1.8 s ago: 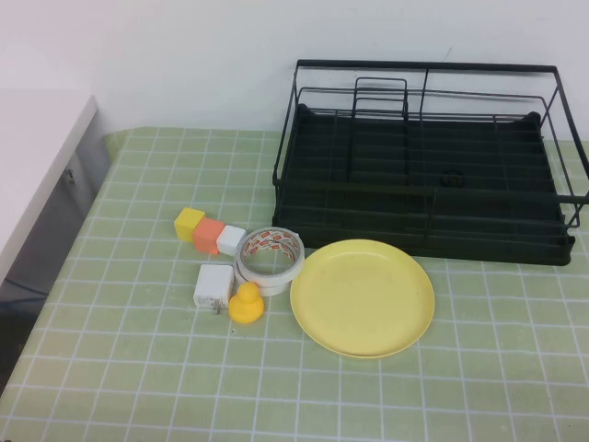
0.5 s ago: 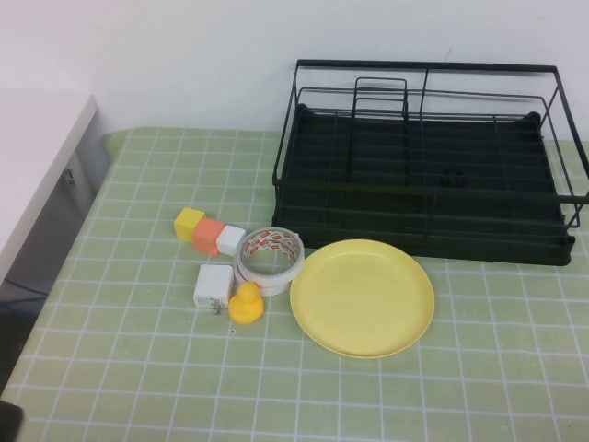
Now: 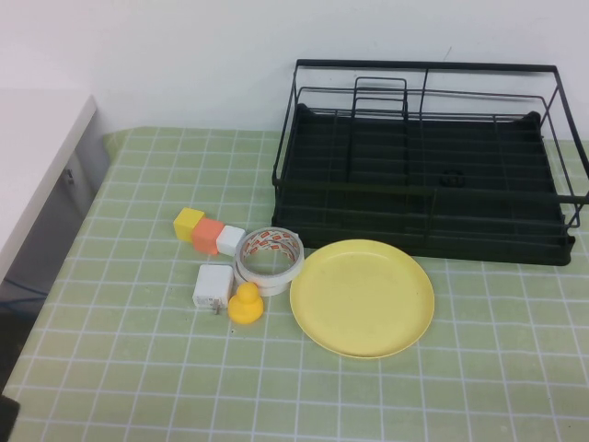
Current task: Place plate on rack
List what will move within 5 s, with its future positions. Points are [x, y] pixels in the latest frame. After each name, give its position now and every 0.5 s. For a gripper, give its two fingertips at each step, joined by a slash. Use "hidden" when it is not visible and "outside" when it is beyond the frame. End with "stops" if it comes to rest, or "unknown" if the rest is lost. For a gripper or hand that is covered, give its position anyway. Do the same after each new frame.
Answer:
yellow plate: [363, 297] [363, 297] [363, 297] [363, 297] [363, 297] [371, 305] [417, 338] [439, 331] [412, 280] [389, 271] [388, 283]
robot's left gripper: [5, 401]/[5, 401] [25, 319]/[25, 319] [149, 250]/[149, 250] [280, 298]/[317, 305] [297, 307]/[330, 306] [304, 314]/[322, 313] [341, 352]/[341, 352] [372, 318]/[372, 318] [314, 247]/[314, 247] [295, 235]/[295, 235] [306, 239]/[306, 239]
robot's right gripper: outside outside outside outside outside outside outside outside outside [491, 176]/[504, 162] [395, 264]/[402, 242]

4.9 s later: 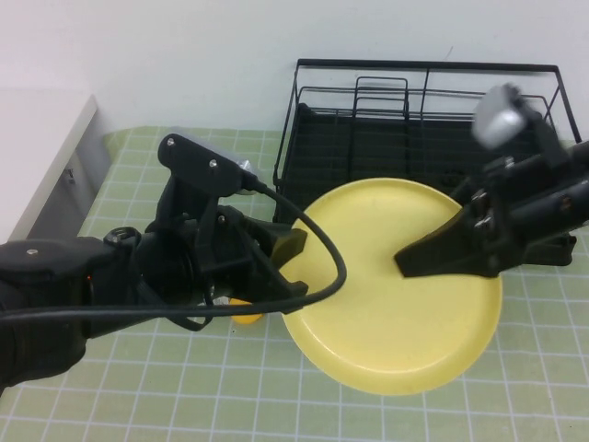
yellow plate: [390, 286] [380, 270] [373, 241] [387, 178] [410, 105] [407, 51] [404, 57] [400, 72] [398, 78] [394, 94] [389, 117]
robot's left gripper: [302, 237]/[303, 238] [300, 232]/[301, 233] [288, 192]/[289, 193] [207, 157]/[255, 169] [158, 178]/[164, 178] [313, 399]/[313, 399] stops
robot's right gripper: [405, 253]/[410, 234] [406, 260]/[409, 251] [395, 233]/[399, 225] [400, 165]/[403, 155] [444, 69]/[447, 58] [430, 23]/[434, 13] [423, 61]/[427, 52] [423, 55]/[428, 46] [419, 62]/[424, 53] [411, 80]/[416, 71] [399, 85]/[412, 65]

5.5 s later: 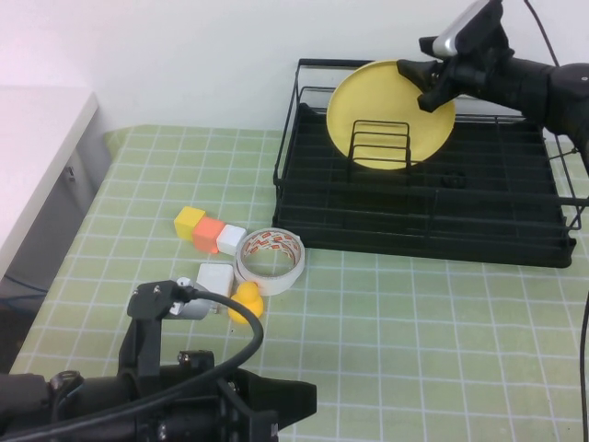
robot's left gripper: [312, 398]/[312, 398] [212, 310]/[212, 310] [39, 314]/[40, 314] outside stops
robot's right gripper: [399, 66]/[418, 47] [399, 28]/[409, 15] outside outside outside outside outside outside outside outside outside

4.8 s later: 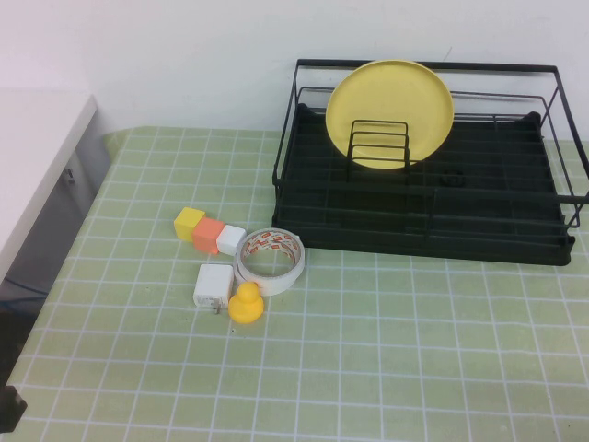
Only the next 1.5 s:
robot's left gripper: outside outside [14, 365]/[14, 365] outside

